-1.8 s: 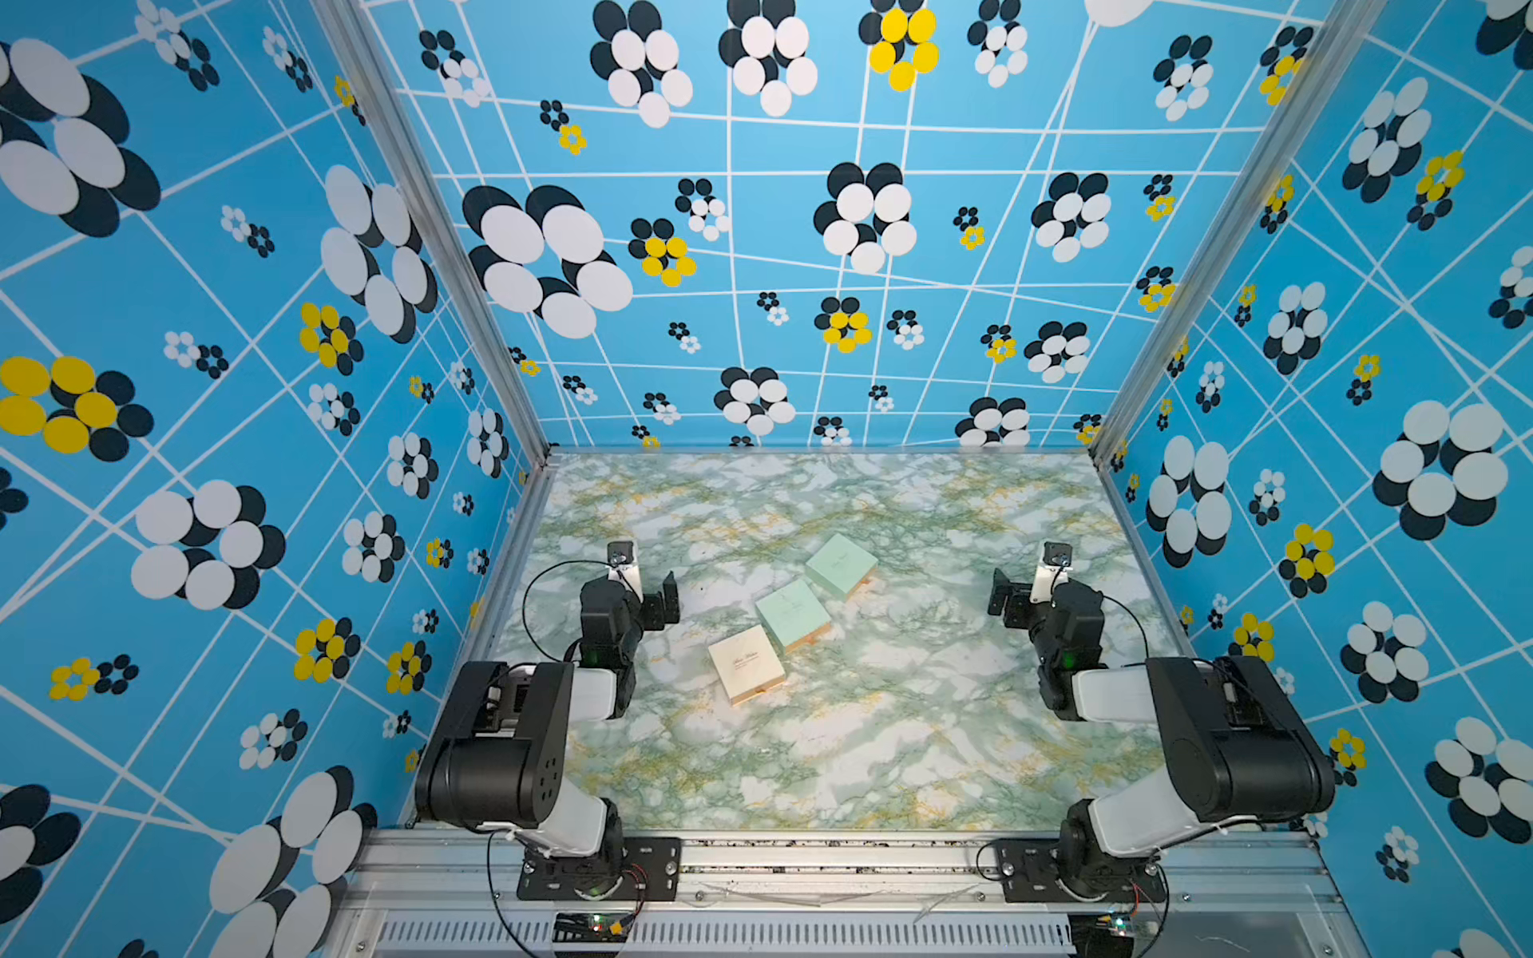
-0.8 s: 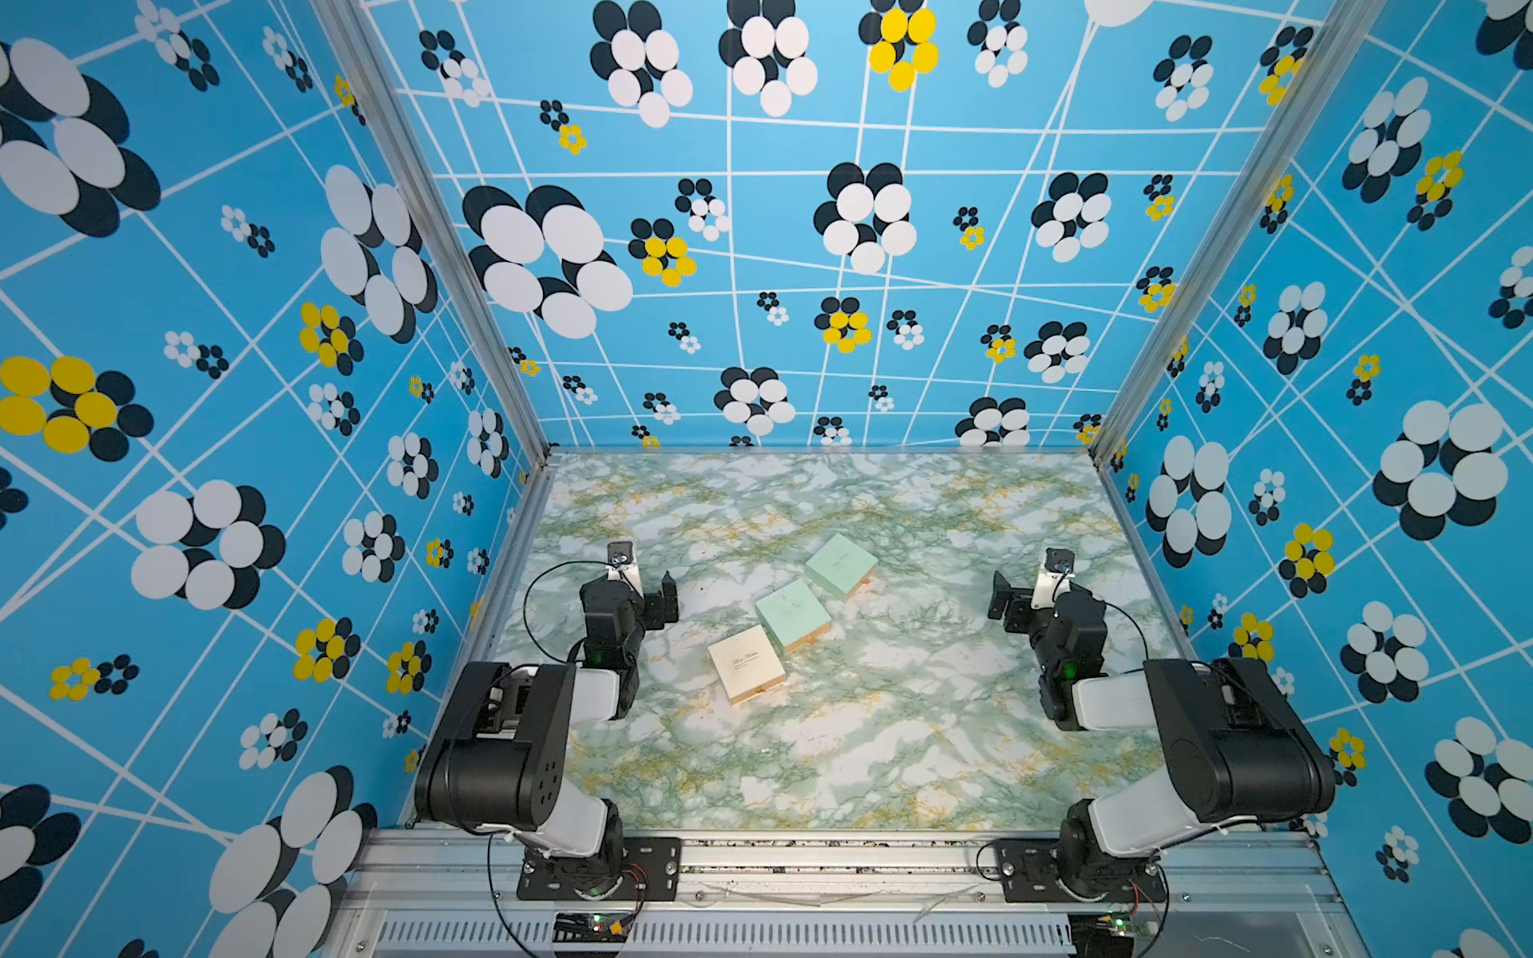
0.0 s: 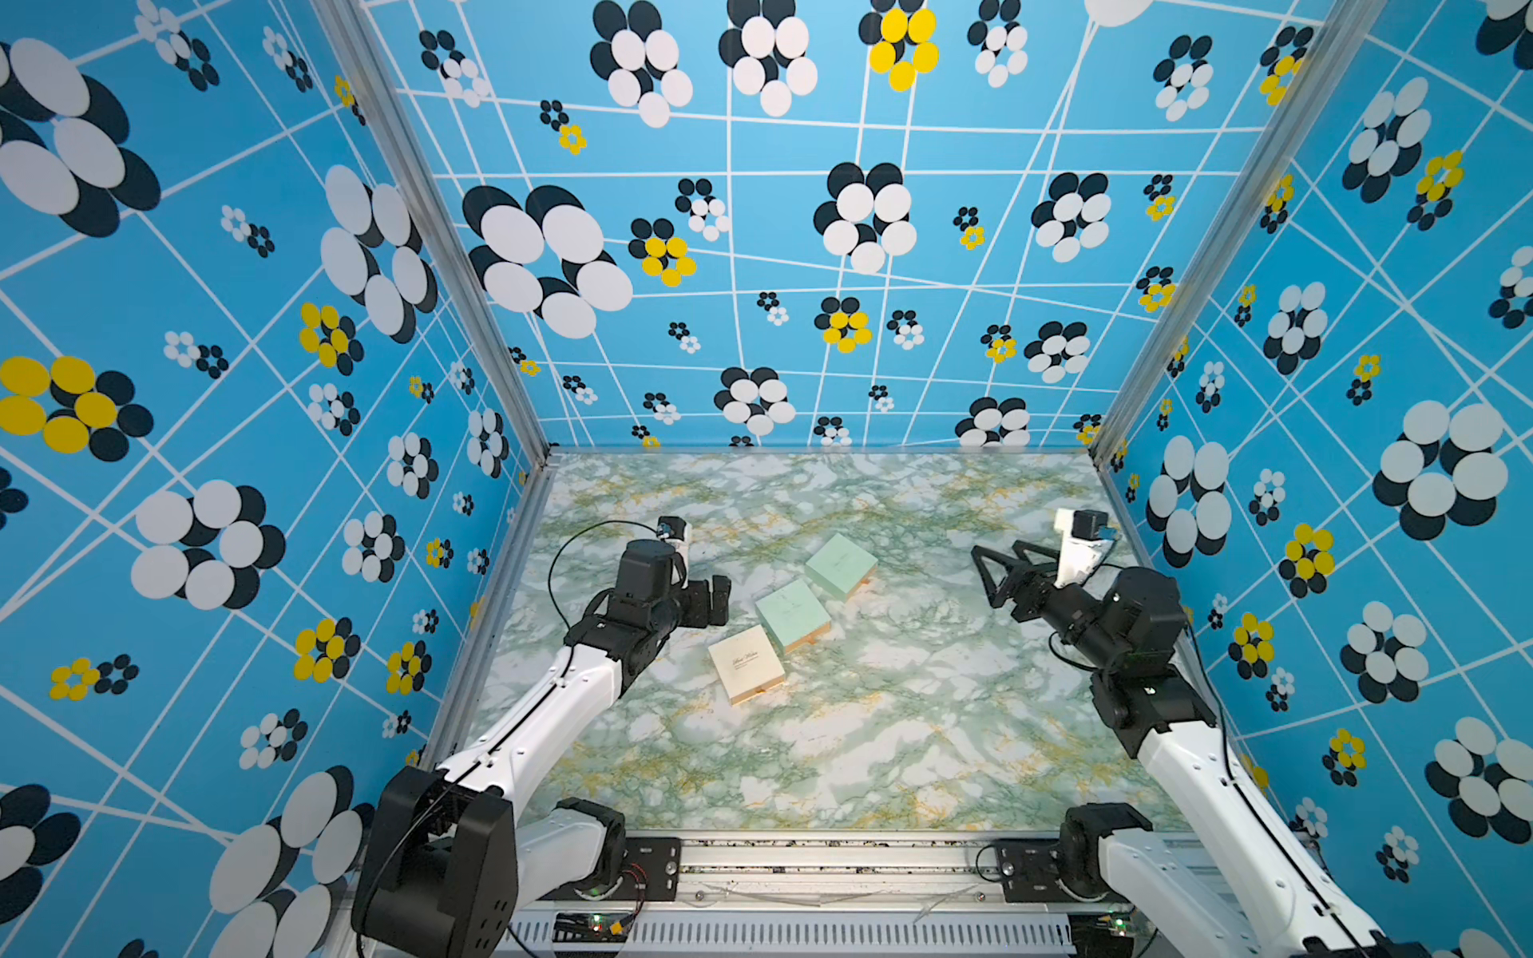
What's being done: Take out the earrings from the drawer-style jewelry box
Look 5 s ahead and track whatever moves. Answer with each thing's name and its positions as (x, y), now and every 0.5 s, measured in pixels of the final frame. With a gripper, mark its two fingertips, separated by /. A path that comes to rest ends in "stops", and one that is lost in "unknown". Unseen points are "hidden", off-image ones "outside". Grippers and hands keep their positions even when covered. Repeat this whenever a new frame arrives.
robot's left gripper: (673, 581)/(730, 585) (680, 614)/(729, 602) (704, 632)/(745, 612) (707, 641)/(747, 619) (709, 642)/(748, 620) (714, 647)/(754, 626) (718, 648)/(758, 628) (691, 631)/(734, 614) (723, 645)/(749, 636) stops
robot's right gripper: (971, 552)/(1010, 547) (849, 656)/(875, 645) (791, 690)/(807, 680) (777, 689)/(792, 684) (770, 689)/(784, 685) (768, 686)/(783, 684) (760, 670)/(776, 668) (778, 658)/(798, 655) (793, 660)/(808, 660) (791, 657)/(802, 659) (784, 665)/(794, 668)

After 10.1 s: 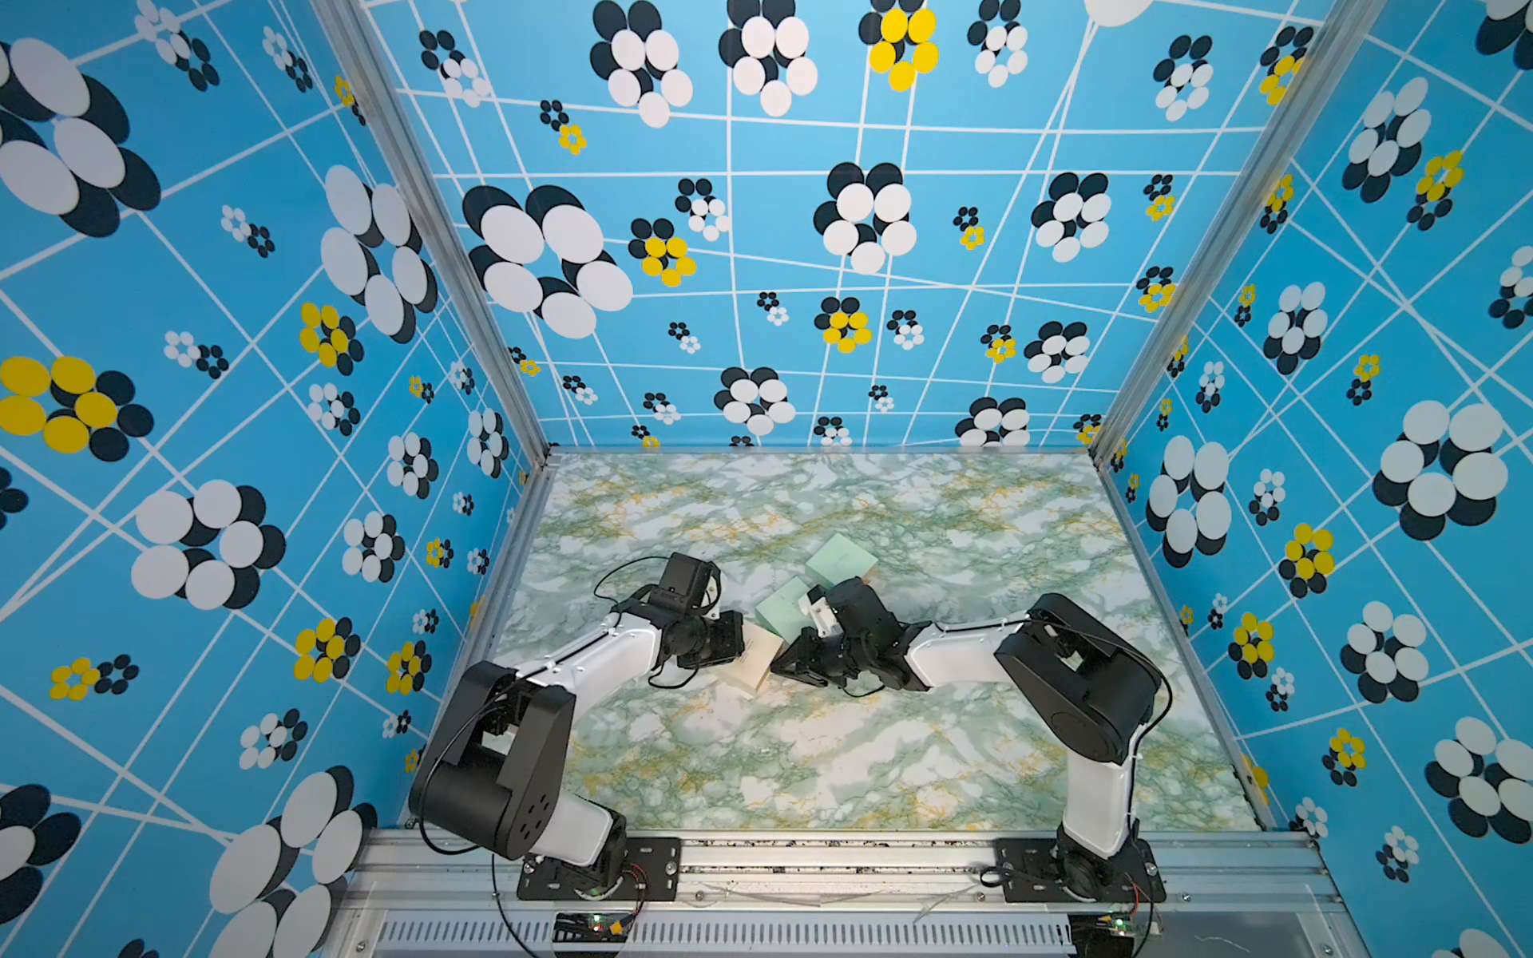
cream drawer with black lining: (747, 659) (747, 659) (747, 659) (748, 659) (754, 661) (765, 662) (782, 668) stops
robot's right gripper: (771, 668)/(776, 670) (771, 668)/(776, 670) (772, 668)/(773, 668) (773, 667)/(774, 667) (779, 667)/(779, 667) (793, 669)/(794, 669) (812, 678)/(813, 678) (818, 681)/(819, 681) (817, 681)/(828, 682) (810, 646)/(820, 643) (803, 667)/(814, 662)

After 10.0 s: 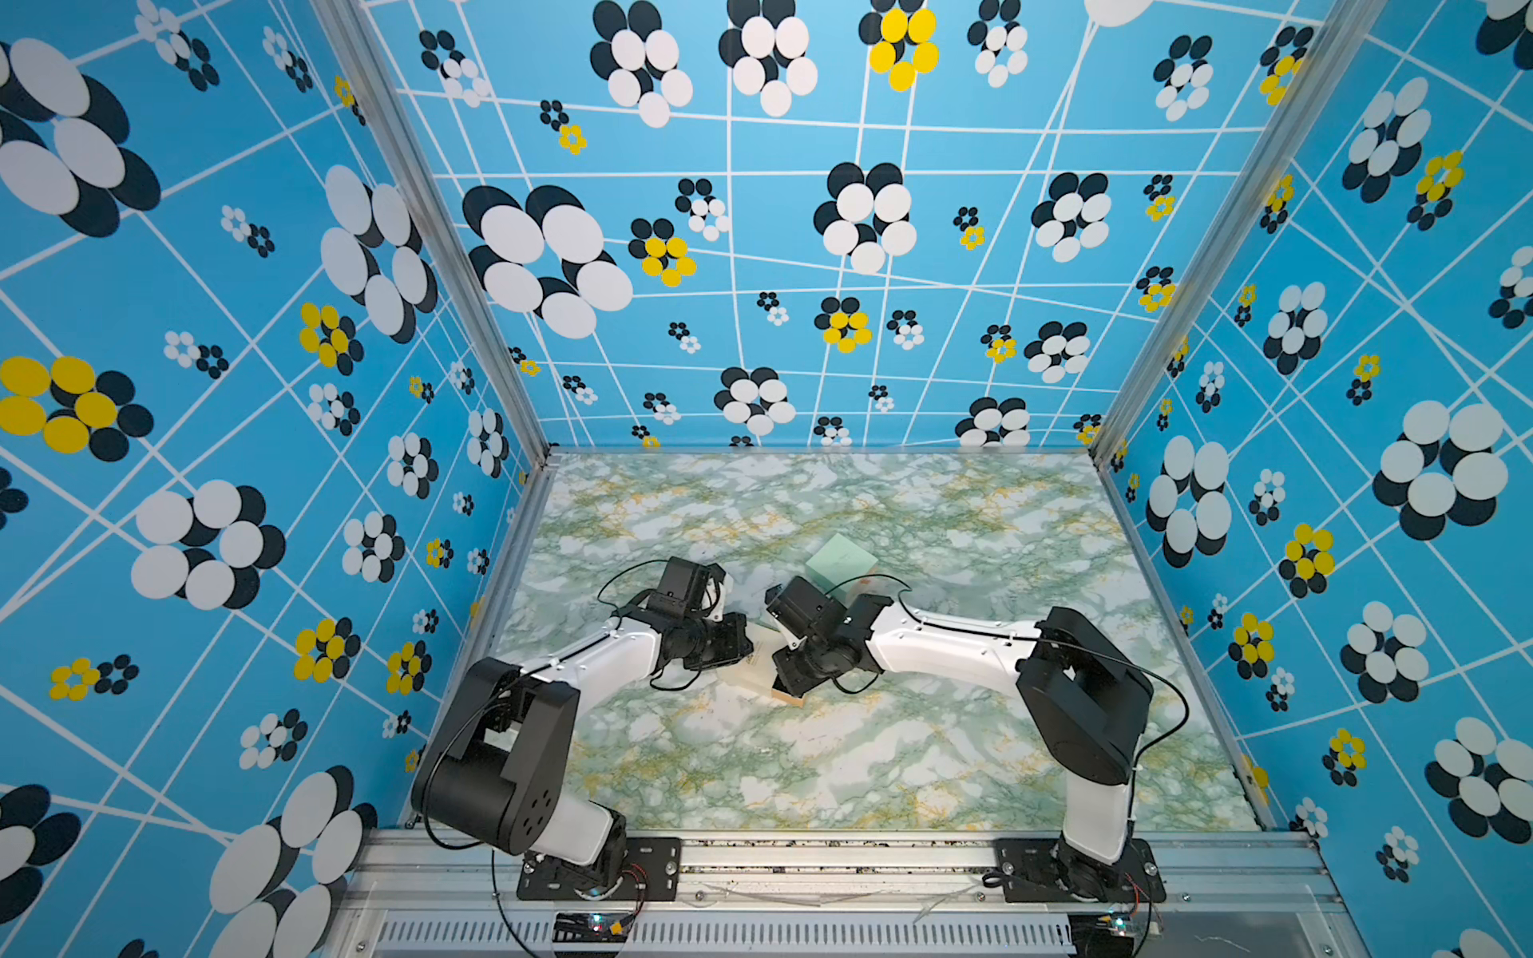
robot's right gripper: (787, 675)/(793, 672) (787, 673)/(793, 670) (790, 671)/(795, 667) (812, 659)/(818, 656) (834, 682)/(840, 681) (825, 680)/(831, 679) stops

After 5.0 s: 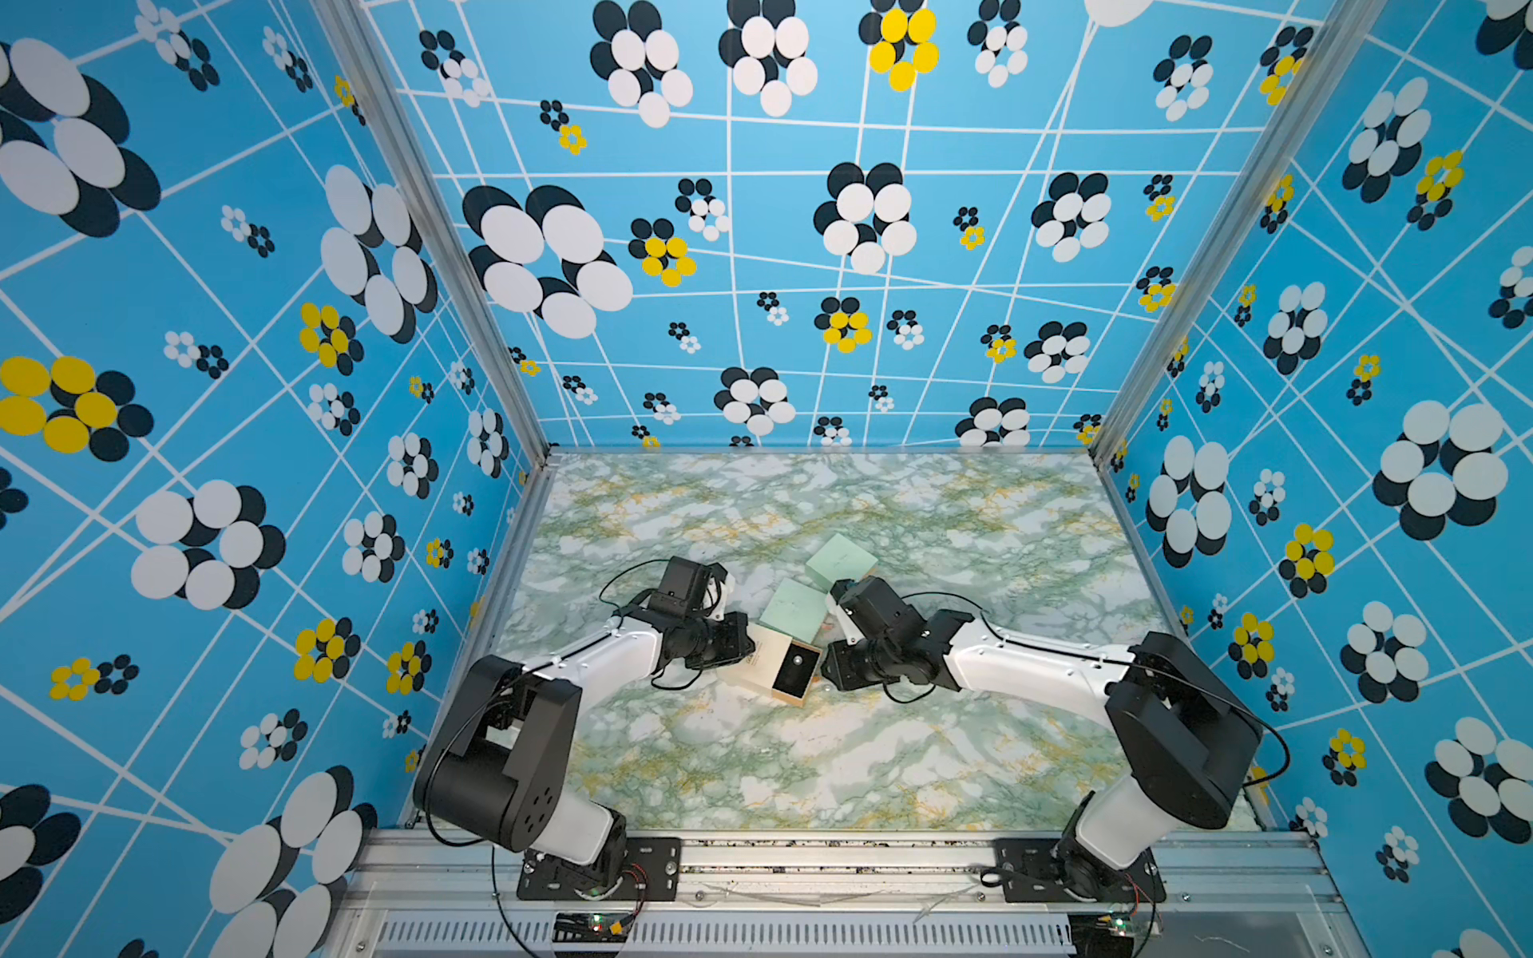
robot's right gripper: (823, 672)/(835, 669) (803, 663)/(814, 658) (796, 665)/(810, 659) stops

